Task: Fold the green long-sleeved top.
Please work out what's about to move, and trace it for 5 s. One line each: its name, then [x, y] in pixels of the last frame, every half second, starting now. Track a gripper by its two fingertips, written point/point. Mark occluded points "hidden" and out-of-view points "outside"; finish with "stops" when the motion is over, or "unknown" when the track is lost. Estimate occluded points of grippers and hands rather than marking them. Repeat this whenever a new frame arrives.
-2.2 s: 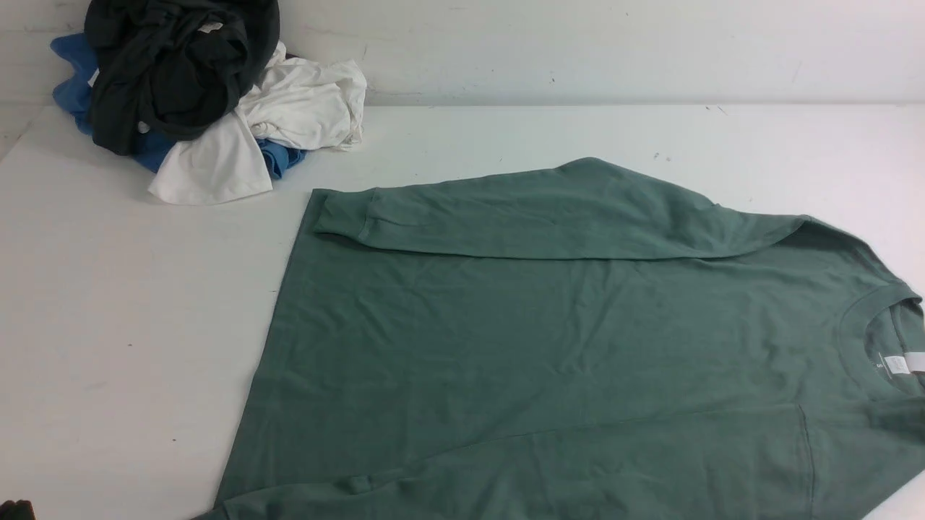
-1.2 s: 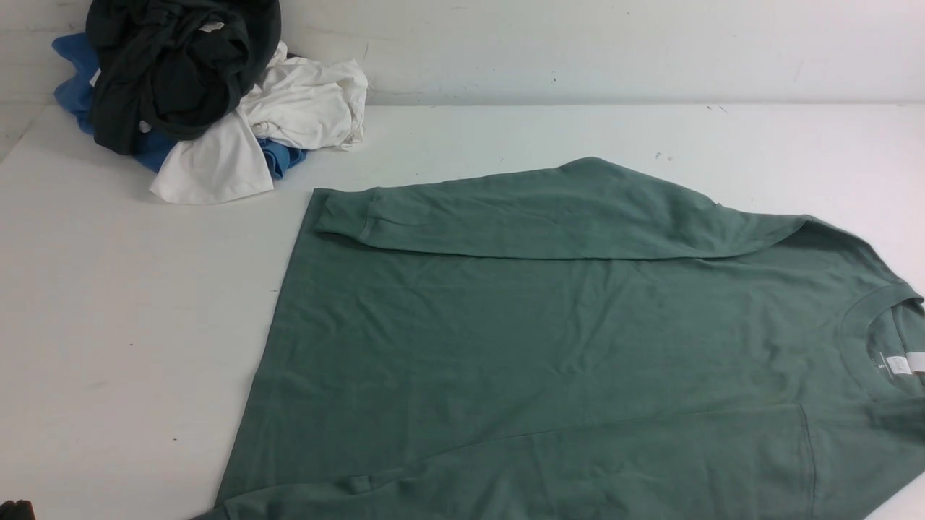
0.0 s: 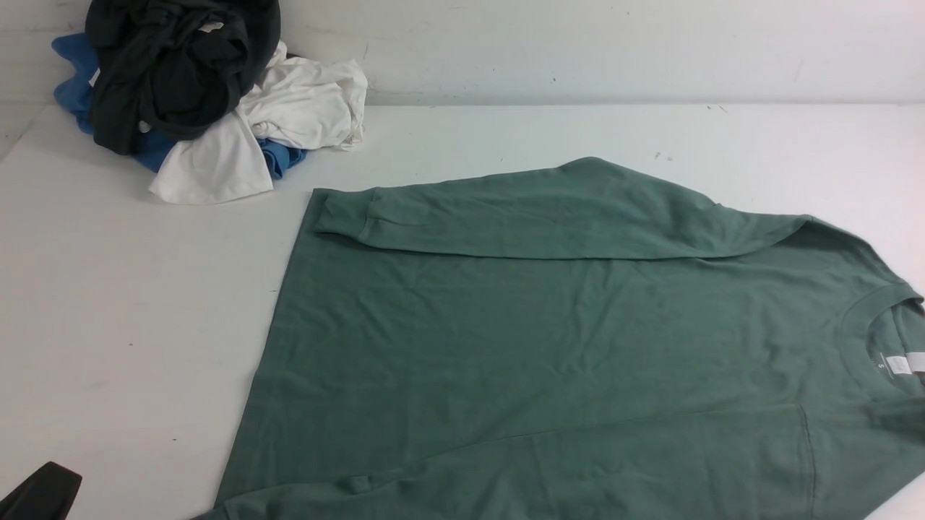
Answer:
robot's left gripper: [64, 477]/[64, 477] [27, 438]/[27, 438] [6, 452]/[6, 452] outside outside outside [151, 436]/[155, 437] [152, 364]/[156, 365] [152, 363]/[156, 365] [153, 359]/[157, 360] [154, 355]/[158, 357]
robot's right gripper: outside outside outside [842, 500]/[842, 500] [848, 502]/[848, 502] [849, 501]/[849, 501] [869, 468]/[869, 468] [782, 416]/[801, 410] [752, 430]/[791, 424] [787, 384]/[828, 381] [790, 407]/[812, 405]

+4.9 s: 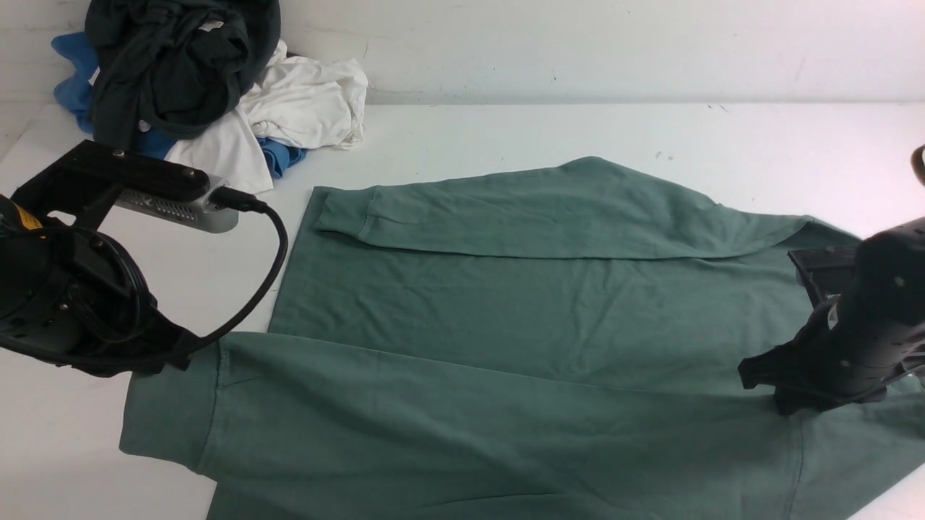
robot's left gripper: [154, 355]/[158, 357] [159, 342]/[163, 343] [229, 236]/[232, 237] [273, 253]/[278, 255] [258, 167]/[304, 175] [303, 193]/[344, 196] [328, 220]/[356, 221] [346, 204]/[349, 204] [299, 168]/[302, 169] [259, 329]/[262, 330] [241, 346]/[280, 358]
robot's right gripper: [786, 407]/[818, 404] [832, 396]/[834, 395] [891, 395]/[893, 395] [886, 395]/[889, 395] [871, 352]/[912, 350] [875, 278]/[918, 276] [874, 275]/[917, 273] [874, 276]/[917, 273] [880, 260]/[924, 257] stops

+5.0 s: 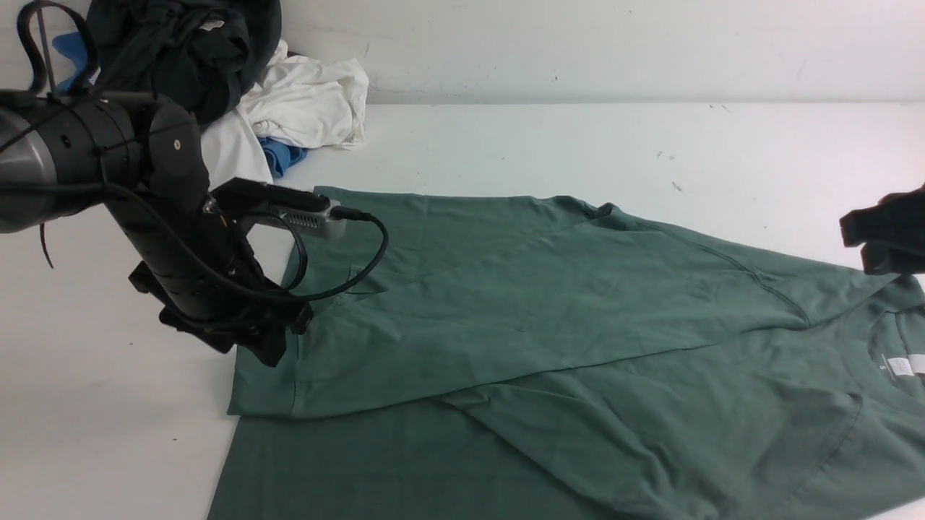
green long-sleeved top: [562, 376] [562, 376] [562, 376] [556, 378] [533, 390] [533, 390] [533, 390] [533, 390] [516, 384] [506, 338] [532, 308]
robot's left gripper: [241, 346]/[280, 358] [243, 489]/outside outside outside outside outside outside outside [139, 517]/outside [161, 281]/[161, 285] [188, 198]/[189, 200]
robot's right gripper: [874, 261]/[917, 259] [801, 352]/[837, 330] outside/[872, 484] [852, 515]/[883, 479] outside/[879, 463] outside outside/[840, 503] outside [838, 496]/[838, 493] [805, 340]/[805, 337] [770, 253]/[771, 250]

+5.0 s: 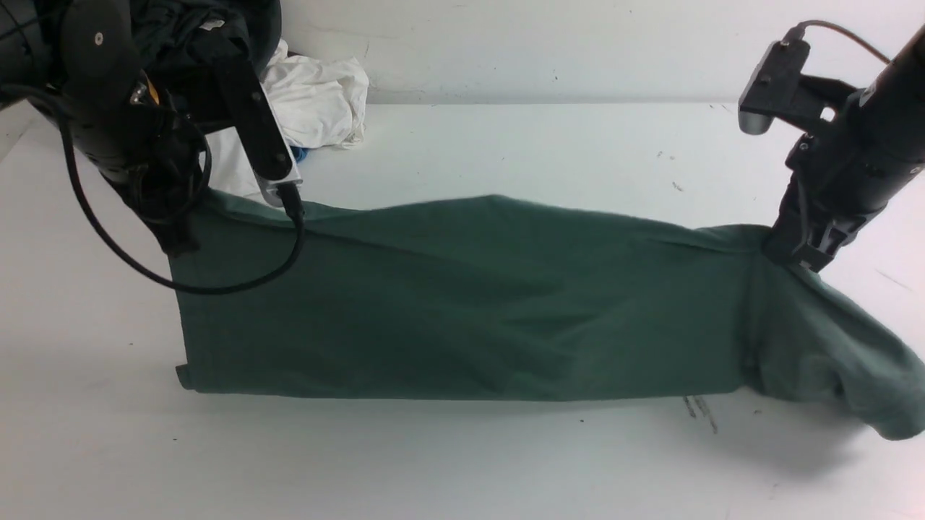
robot's left gripper: [188, 198]/[189, 200] [248, 189]/[249, 191] [256, 196]/[257, 198] [264, 214]/[266, 218] [244, 187]/[268, 210] [218, 183]/[242, 197] [250, 246]/[250, 246] [263, 324]/[263, 324] [264, 326]/[264, 326] [271, 248]/[271, 248] [323, 284]/[323, 284]
robot's right gripper: [770, 253]/[771, 250] [750, 250]/[750, 248] [732, 269]/[732, 267] [724, 268]/[726, 266] [718, 249]/[735, 237] [629, 207]/[651, 194] [483, 287]/[484, 287] [476, 221]/[476, 221] [554, 188]/[554, 188] [760, 136]/[760, 136] [902, 325]/outside

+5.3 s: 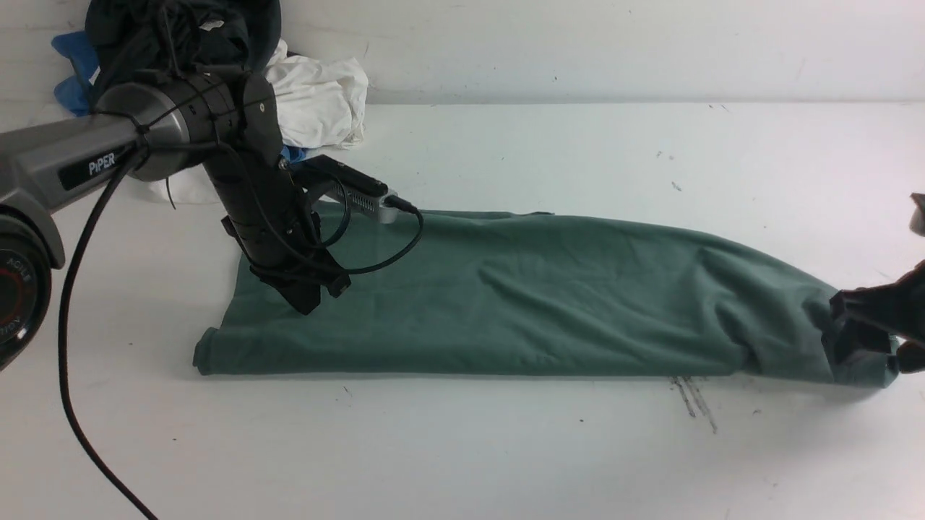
green long-sleeved top: [529, 298] [531, 299] [540, 301] [545, 303] [547, 303] [628, 314] [606, 298] [552, 307] [542, 313] stops
robot's left gripper: [313, 308]/[313, 308] [293, 296]/[293, 296] [285, 294]/[285, 294] [294, 297]/[294, 297] [294, 297]/[294, 297] [281, 247]/[281, 247] [297, 255]/[297, 255] [309, 290]/[309, 290] [307, 275]/[307, 275] [472, 259]/[472, 259] [420, 326]/[420, 326]
robot's right gripper: [845, 356]/[899, 363] [879, 377]/[885, 377] [904, 370]/[921, 371] [905, 345]/outside [879, 365]/[915, 374] outside [730, 97]/[735, 95] [469, 210]/[474, 208] [408, 230]/[449, 224] [692, 187]/[697, 185] [661, 298]/[661, 298]

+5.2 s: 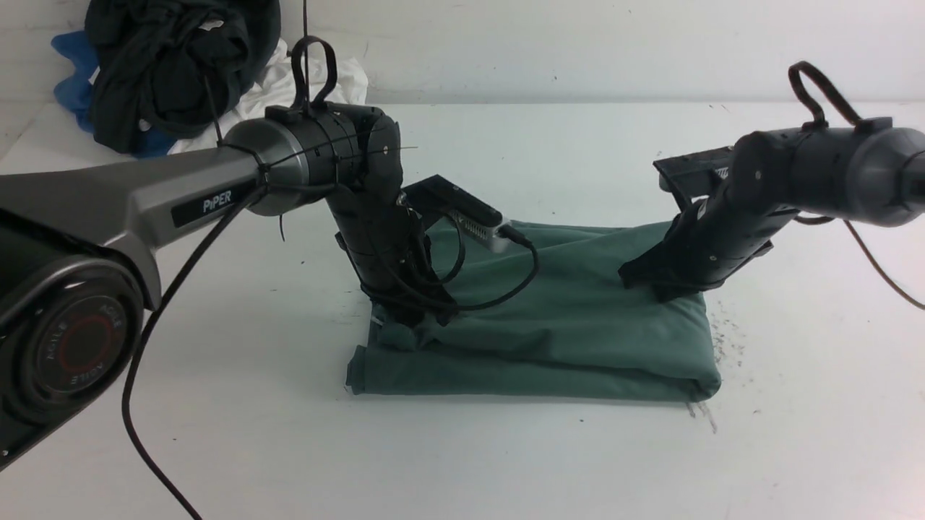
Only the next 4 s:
robot's left gripper: [418, 324]/[418, 324] [284, 139]/[284, 139] [37, 420]/[37, 421] outside stops
robot's right gripper: [660, 292]/[660, 292] [800, 43]/[800, 43] outside outside outside outside outside stops

